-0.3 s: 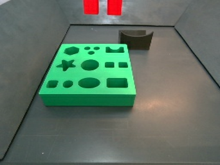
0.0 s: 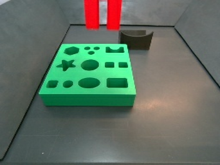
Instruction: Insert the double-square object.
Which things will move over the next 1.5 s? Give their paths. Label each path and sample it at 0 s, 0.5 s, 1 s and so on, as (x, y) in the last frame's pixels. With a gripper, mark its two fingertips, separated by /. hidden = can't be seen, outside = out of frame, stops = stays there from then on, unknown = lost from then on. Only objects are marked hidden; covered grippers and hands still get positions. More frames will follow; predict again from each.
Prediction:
red double-square peg: (103, 9) (109, 25) (110, 41) (112, 47)
robot gripper: outside (94, 30)/(128, 32) (94, 38)/(126, 40) (97, 45)/(127, 47)

